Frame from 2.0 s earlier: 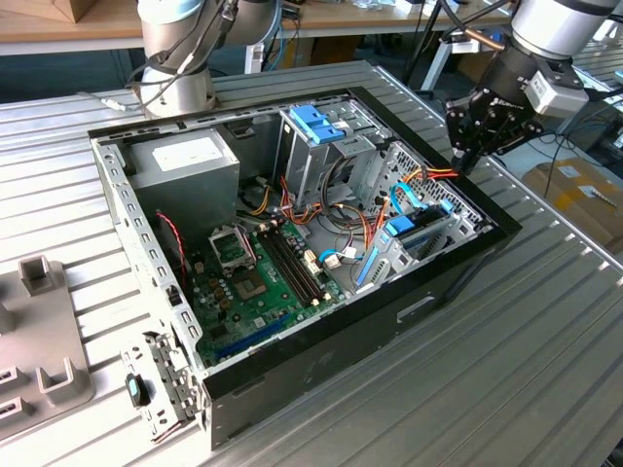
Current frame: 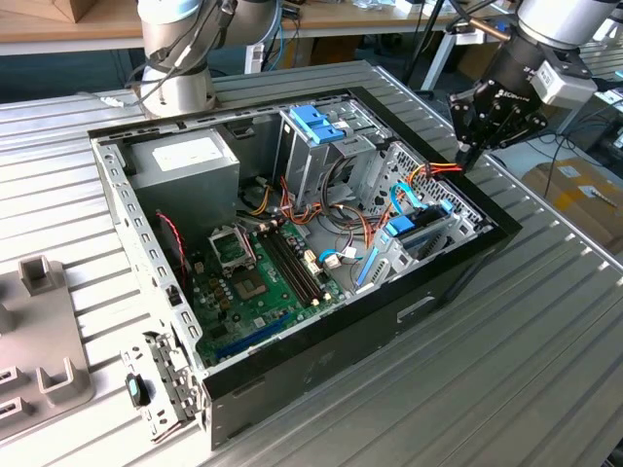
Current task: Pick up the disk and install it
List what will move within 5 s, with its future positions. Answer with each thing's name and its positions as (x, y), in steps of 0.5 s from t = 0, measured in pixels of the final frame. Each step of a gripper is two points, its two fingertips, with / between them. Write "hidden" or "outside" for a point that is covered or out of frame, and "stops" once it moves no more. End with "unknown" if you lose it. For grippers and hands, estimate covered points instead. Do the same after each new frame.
black SATA power connector: (463, 170) (459, 171) (455, 172) (450, 174) (445, 175) stops
gripper: (463, 160)/(467, 160) (460, 160)/(464, 161) (454, 163)/(458, 163) (449, 165)/(453, 165) (444, 166)/(449, 167) stops

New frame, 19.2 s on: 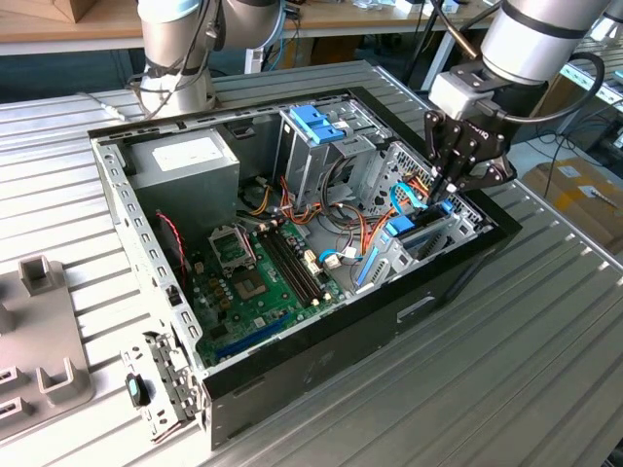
gripper: (439, 192)/(442, 195) (439, 193)/(442, 196) (438, 194)/(441, 197) (437, 195)/(441, 198) (437, 196)/(440, 199) (436, 197)/(439, 200) (436, 198)/(439, 201) (435, 198)/(439, 201) (434, 201)/(437, 204) stops

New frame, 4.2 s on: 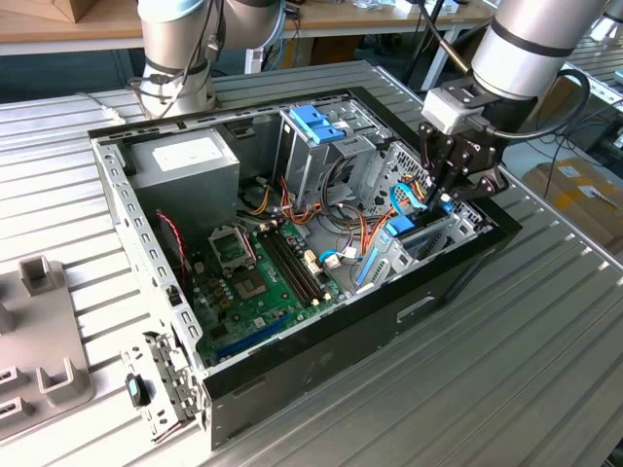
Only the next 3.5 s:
gripper: (434, 202)/(437, 205) (433, 203)/(436, 206) (431, 201)/(437, 208) (430, 198)/(440, 208) (438, 186)/(448, 196) (438, 186)/(448, 196) (429, 189)/(439, 200) (426, 190)/(437, 201)

